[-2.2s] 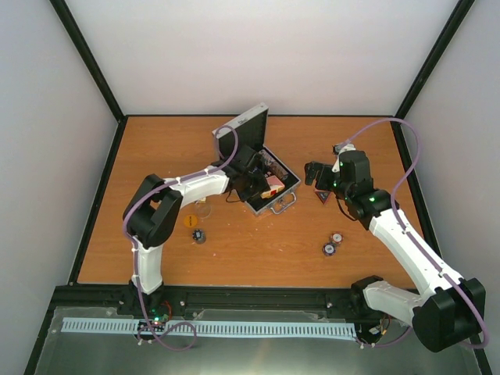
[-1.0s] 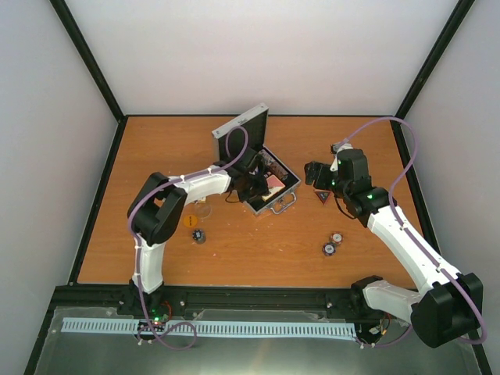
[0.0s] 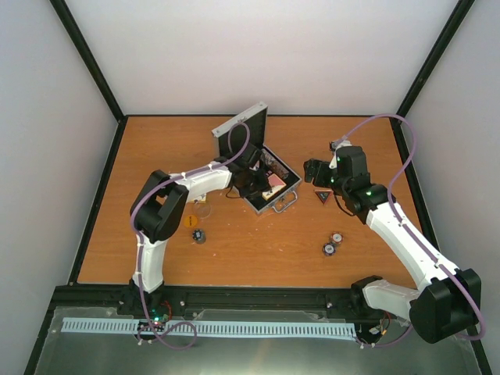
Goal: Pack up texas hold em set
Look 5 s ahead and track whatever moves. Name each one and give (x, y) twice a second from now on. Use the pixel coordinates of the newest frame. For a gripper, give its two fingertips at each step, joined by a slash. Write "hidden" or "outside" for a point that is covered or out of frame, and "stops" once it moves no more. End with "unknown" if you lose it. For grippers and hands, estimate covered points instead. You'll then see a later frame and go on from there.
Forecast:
blue card deck: (198, 191) (198, 191) (198, 191) (198, 191) (198, 191) (197, 191) (193, 183) (211, 182) (251, 180) (270, 170) (270, 170)
robot's left gripper: (261, 193)/(270, 188) (234, 193)/(257, 192) (177, 193)/(203, 186) (182, 192)/(207, 188) (186, 192)/(212, 191) (188, 193)/(207, 192) (179, 182)/(198, 181) (192, 190)/(212, 192) (245, 184)/(264, 192) (257, 175)/(276, 183) (258, 175)/(277, 183)
robot's right gripper: (306, 163)/(330, 168) (308, 161)/(334, 165) (306, 158)/(335, 162) (307, 156)/(335, 161) (306, 157)/(335, 162) (306, 157)/(334, 162) (307, 156)/(336, 162) (301, 143)/(328, 148) (277, 152)/(297, 156) (273, 167)/(284, 170) (273, 167)/(278, 169)

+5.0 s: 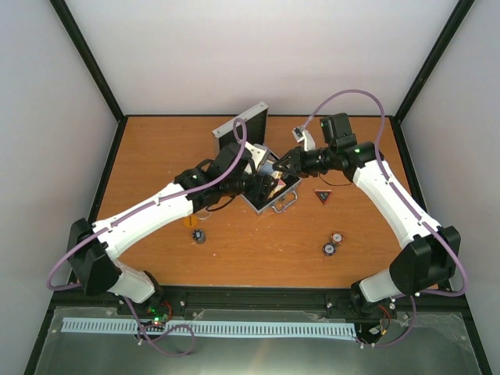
blue card deck: (270, 170) (272, 162) (258, 161) (253, 164) (252, 165) stops
robot's left gripper: (258, 175)/(277, 183) (206, 169)/(233, 168) (192, 183)/(215, 174) (189, 185)/(212, 175) (187, 187)/(211, 177) (187, 187)/(210, 176) (188, 190)/(211, 178) (179, 214)/(205, 202) (191, 207)/(214, 201) stops
robot's right gripper: (274, 167)/(277, 168) (280, 156)/(284, 157) (263, 155)/(267, 156) (257, 160)/(261, 160) (255, 159)/(259, 160) (254, 148)/(272, 147) (256, 150)/(272, 147) (288, 159)/(313, 158) (318, 182)/(344, 187) stops

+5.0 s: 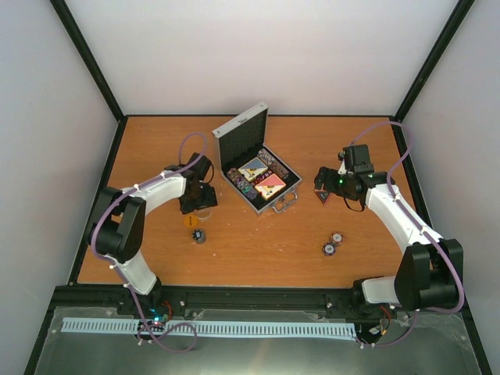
clear round button: (202, 210) (203, 211) (204, 208) (206, 204) hidden hidden (252, 170) stops
robot's left gripper: (193, 209)/(212, 204) (192, 212)/(212, 207) (193, 212)/(210, 208) (191, 205)/(209, 202) (225, 187)/(244, 190) (255, 167)/(271, 174) (240, 163)/(256, 169) (243, 163)/(259, 170) (243, 161)/(264, 170) (228, 180)/(252, 187) (208, 191)/(234, 189)
robot's right gripper: (316, 180)/(341, 188) (316, 180)/(341, 188) (315, 179)/(340, 188) (316, 178)/(341, 187) (318, 177)/(343, 186) (320, 174)/(346, 183) (320, 167)/(345, 176) (318, 165)/(344, 174) (321, 165)/(347, 173) (323, 178)/(350, 185) (315, 186)/(340, 190)

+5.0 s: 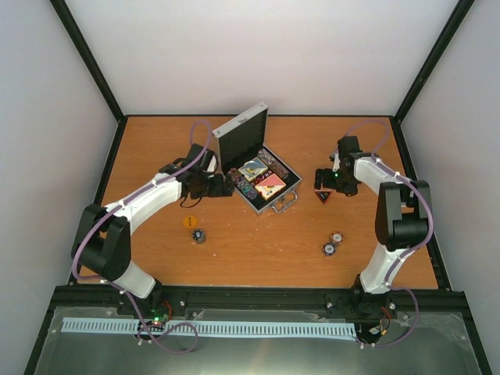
black and red triangular marker: (323, 196) (323, 196) (323, 196) (323, 196) (312, 194) (283, 191) (274, 188) (272, 186) stops
robot's left gripper: (208, 191)/(234, 189) (209, 190)/(235, 188) (209, 189)/(235, 187) (209, 189)/(235, 187) (204, 188)/(230, 185) (184, 199)/(210, 191) (181, 206)/(208, 196) (181, 206)/(208, 197) (181, 209)/(208, 200) (179, 215)/(206, 207) (178, 222)/(200, 214)
robot's right gripper: (315, 186)/(340, 191) (312, 189)/(337, 191) (312, 191)/(335, 191) (314, 191)/(333, 192) (313, 183)/(332, 185) (273, 178)/(291, 176) (262, 182)/(279, 178) (260, 181)/(277, 176) (259, 181)/(275, 176) (257, 182)/(278, 175) (261, 171)/(284, 164)

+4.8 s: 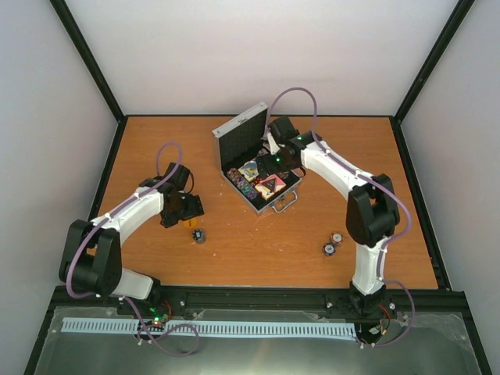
orange round button: (190, 221) (190, 221) (190, 221) (189, 220) (189, 220) (190, 219) (191, 219) (191, 219) (191, 219) (195, 216) (209, 210)
robot's left gripper: (177, 221)/(200, 212) (177, 225)/(197, 218) (177, 226)/(195, 220) (179, 223)/(196, 220) (182, 222)/(196, 219) (184, 220)/(199, 217) (181, 219)/(199, 217) (183, 219)/(199, 217) (184, 219)/(198, 217) (186, 216)/(199, 215) (202, 208)/(215, 208)
robot's right gripper: (259, 172)/(282, 165) (263, 175)/(286, 169) (264, 167)/(288, 163) (268, 169)/(292, 167) (275, 167)/(298, 166) (278, 166)/(301, 166) (279, 165)/(302, 165) stops

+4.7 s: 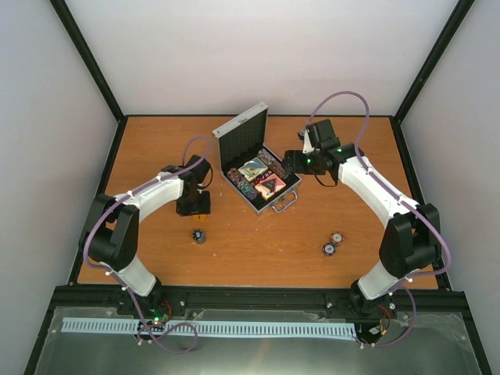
orange round button: (198, 214) (219, 206) (240, 187) (253, 176) stops
brown poker chip stack: (337, 237) (337, 237) (337, 237) (337, 237) (337, 237) (337, 237) (337, 237) (337, 237) (333, 232) (282, 182) (268, 178)
robot's left gripper: (193, 213)/(206, 212) (215, 204)/(228, 204) (239, 178)/(252, 179) (241, 173)/(263, 175) (225, 197)/(248, 199) (208, 218)/(234, 219) (202, 220)/(230, 220) (201, 220)/(229, 221) (201, 200)/(230, 199) (248, 170)/(271, 167) (263, 175)/(281, 172)
robot's right gripper: (283, 164)/(305, 166) (284, 164)/(306, 166) (287, 164)/(309, 166) (294, 164)/(317, 166) (317, 182)/(342, 188) (330, 211)/(357, 220) (327, 230)/(348, 239) (326, 237)/(343, 245) (328, 229)/(339, 235) (281, 181)/(290, 179) (265, 181)/(274, 175)

